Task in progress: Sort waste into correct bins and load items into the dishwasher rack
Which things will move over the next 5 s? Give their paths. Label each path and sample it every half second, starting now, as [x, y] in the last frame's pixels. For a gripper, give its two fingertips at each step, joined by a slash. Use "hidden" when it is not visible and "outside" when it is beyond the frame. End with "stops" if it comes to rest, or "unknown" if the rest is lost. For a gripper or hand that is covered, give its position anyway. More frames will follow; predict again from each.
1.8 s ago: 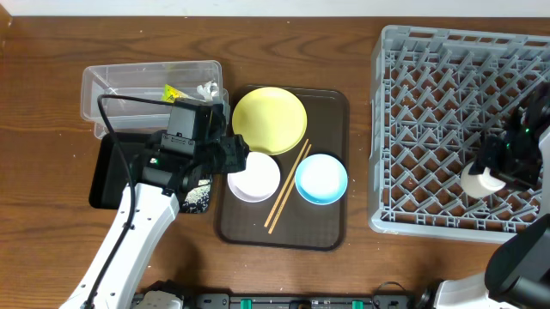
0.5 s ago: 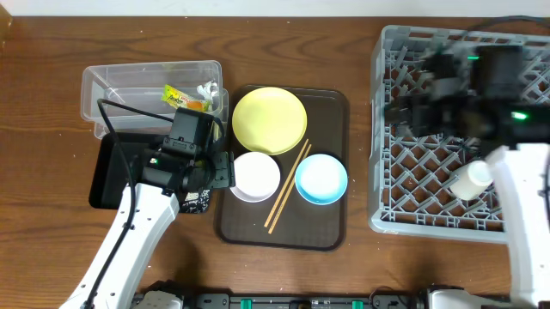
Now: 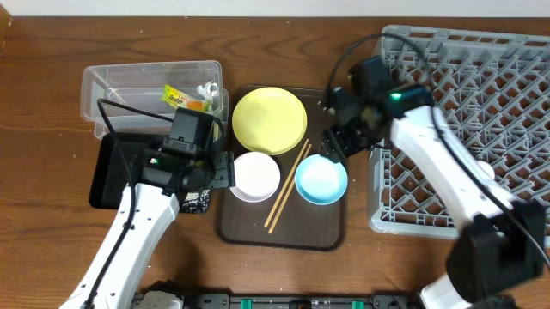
light blue bowl: [321, 179] [321, 179] [342, 136] [366, 102] [395, 81] [423, 60] [437, 48] [429, 48] [427, 48] stops
robot's right gripper: [320, 153]/[343, 142] [330, 167]/[337, 164] [346, 153]/[346, 153] [421, 73]/[421, 73] [472, 37]/[472, 37] [464, 49]/[464, 49] [457, 49]/[457, 49] [447, 51]/[447, 51] [446, 48]/[446, 48] [444, 49]/[444, 49] [441, 52]/[441, 52]

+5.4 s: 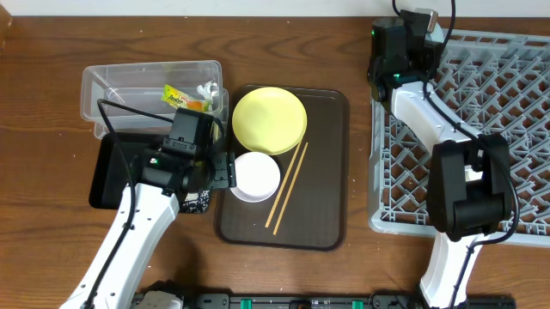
light blue bowl: [423, 44] [431, 45] [419, 53] [418, 76] hidden [394, 89] stops
pale pink bowl: [253, 177] [253, 177] [253, 177] [253, 177] [253, 177] [253, 177] [254, 177] [255, 177] [265, 167] [339, 117] [452, 45]
robot's left gripper: [201, 176]/[232, 171] [201, 176]/[232, 171] [201, 176]/[232, 171] [201, 176]/[232, 171] [201, 176]/[232, 171] [198, 179]/[229, 173] [149, 193]/[179, 175] [128, 202]/[158, 177] stops
robot's right gripper: [442, 45]/[442, 45] [451, 49]/[451, 49] [436, 64]/[436, 64] [427, 90]/[435, 91] [395, 103]/[422, 105] [364, 84]/[398, 83] [283, 145]/[309, 134] [274, 174]/[287, 169] [283, 168]/[283, 168] [356, 93]/[356, 93] [490, 31]/[490, 31]

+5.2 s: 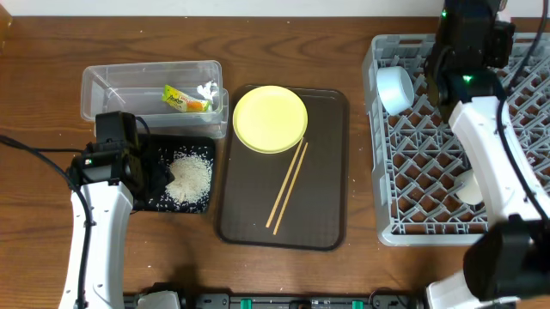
pale pink bowl: [490, 21] [487, 42] [475, 59] hidden hidden [439, 79] stops
wooden chopstick: [291, 189] [291, 189] [291, 189] [291, 189] [291, 189] [291, 189] [291, 189] [291, 189] [312, 180] [352, 168] [401, 158]
robot's right gripper: [509, 25]/[509, 25] [510, 50]/[510, 50] [496, 61]/[496, 61] [460, 75]/[469, 73] [429, 80]/[455, 79] [335, 120]/[358, 118] [294, 171]/[315, 169] [290, 187]/[310, 186] [306, 189]/[306, 189] [358, 148]/[358, 148] [401, 151]/[403, 151]

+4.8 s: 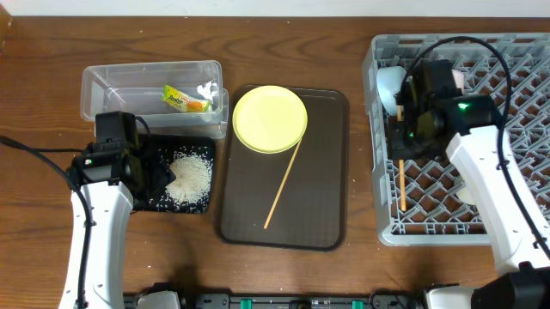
wooden chopstick: [284, 183] [284, 183] [284, 183] [284, 183] [296, 185] [322, 179] [353, 168] [383, 158] [395, 169] stops
robot's right gripper: [401, 148]/[401, 148] [390, 149]/[408, 148] [335, 121]/[357, 116] [278, 176]/[300, 171] [288, 190]/[295, 189] [324, 178]/[324, 178] [384, 135]/[384, 135] [398, 150]/[398, 149] [388, 152]/[401, 151] [356, 100]/[379, 96] [294, 108]/[316, 103]

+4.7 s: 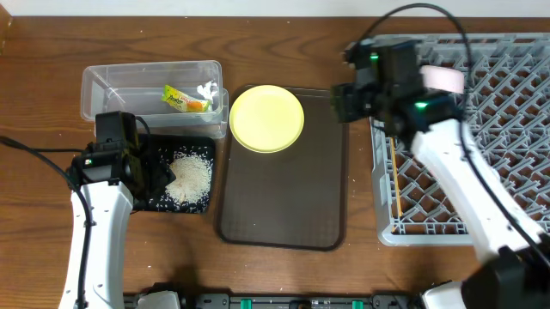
yellow plate: [266, 118] [267, 122] [280, 128] [349, 92] [467, 97] [463, 113] [458, 128] [454, 135] stops
robot's left gripper: [130, 202]/[160, 177] [130, 202]/[160, 177] [130, 202]/[160, 177] [130, 202]/[160, 177] [130, 202]/[160, 177] [130, 202]/[160, 177] [130, 203]/[163, 175] [149, 179]/[186, 159] [169, 196]/[210, 186] [156, 200]/[202, 191] [151, 204]/[197, 196]
robot's right gripper: [322, 96]/[346, 89] [291, 121]/[310, 118] [309, 128]/[309, 128] [396, 75]/[396, 75] [525, 85]/[525, 85] [524, 100]/[524, 100] [472, 104]/[500, 101] [422, 92]/[466, 91] [398, 124]/[442, 125] [390, 154]/[435, 150] [392, 187]/[437, 183]

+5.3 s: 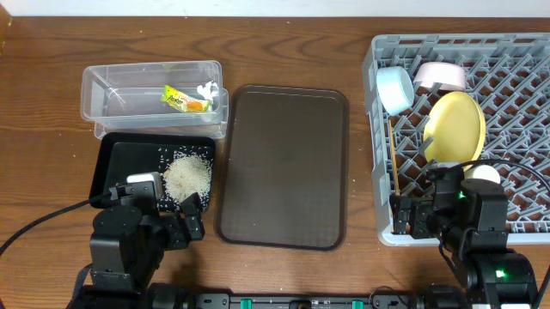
robot's left gripper: [151, 204]/[197, 196] [151, 204]/[197, 196] [151, 205]/[197, 196] [151, 205]/[197, 197] [151, 205]/[197, 197] [151, 205]/[197, 197] [144, 210]/[191, 202] [146, 201]/[191, 193] [149, 176]/[192, 171] [155, 176]/[200, 176] [155, 176]/[200, 176]
robot's right gripper: [391, 198]/[436, 195] [396, 185]/[443, 180] [400, 180]/[451, 171] [395, 179]/[444, 171] stops

